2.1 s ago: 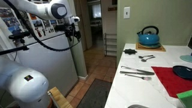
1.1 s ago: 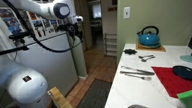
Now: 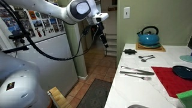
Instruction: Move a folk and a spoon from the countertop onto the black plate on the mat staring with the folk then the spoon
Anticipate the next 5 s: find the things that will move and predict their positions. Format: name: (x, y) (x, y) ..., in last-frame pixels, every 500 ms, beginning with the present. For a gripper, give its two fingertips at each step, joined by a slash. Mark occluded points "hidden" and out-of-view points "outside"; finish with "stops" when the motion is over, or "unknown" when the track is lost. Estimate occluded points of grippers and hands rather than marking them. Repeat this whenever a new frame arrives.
gripper: (107, 47)/(105, 43) (114, 55)/(114, 49) (117, 58)/(117, 52) (118, 59)/(118, 53) (124, 72)/(124, 64) (130, 80)/(130, 71) (134, 83)/(134, 74) (134, 82)/(134, 76) (133, 80)/(133, 75) (134, 79)/(134, 74) (135, 79)/(135, 75)

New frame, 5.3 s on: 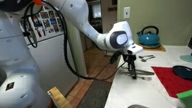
large silver fork: (139, 77) (139, 77) (139, 77) (139, 78) (140, 71) (142, 62) (155, 57) (161, 58) (165, 61) (172, 65) (181, 70)
gripper: (135, 78)/(135, 76) (134, 77)/(134, 75) (134, 78)/(134, 74) (135, 78)/(135, 76) (137, 75)/(137, 74) (139, 63)/(139, 62) (152, 58)/(151, 58) (155, 58)/(154, 58) (159, 60)/(159, 60) (169, 66)/(169, 66) (180, 71)/(179, 70)

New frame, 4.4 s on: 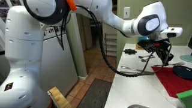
large silver fork: (170, 64) (180, 69) (181, 72) (181, 73) (182, 73) stops
gripper: (167, 66)/(166, 65) (179, 70)/(178, 69) (180, 73)/(179, 73) (181, 74)/(180, 74) (182, 74)/(180, 74) (184, 75)/(180, 73) (186, 72)/(179, 70) (182, 63)/(172, 60) (168, 58)/(156, 54) (156, 59)/(148, 54) (153, 61)/(146, 56)

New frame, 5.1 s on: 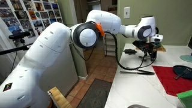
silver spoon: (148, 59) (148, 59) (149, 59) (156, 55) (170, 50) (178, 51) (180, 53) (180, 54) (180, 59) (181, 64) (182, 69)
gripper: (152, 61)/(146, 56) (152, 61)/(149, 59) (150, 60)/(150, 59) (156, 55)/(156, 55) (169, 51)/(169, 51) (182, 53)/(183, 52) (186, 56)/(187, 56) (186, 57)/(187, 57) (183, 61)/(184, 61) (183, 66)/(185, 66) (184, 70)/(185, 69)

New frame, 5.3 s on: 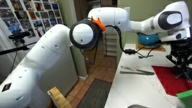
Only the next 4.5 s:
silver spoon: (182, 71) (182, 73) (182, 74) (182, 75) (182, 76) (181, 75) (181, 75) stops
gripper: (184, 71)/(186, 71) (182, 73)/(183, 73) (181, 74)/(183, 74) (182, 76)/(183, 76) (182, 76)/(184, 76) (180, 74)/(185, 74) (179, 64)/outside (180, 52)/outside (188, 42)/outside outside

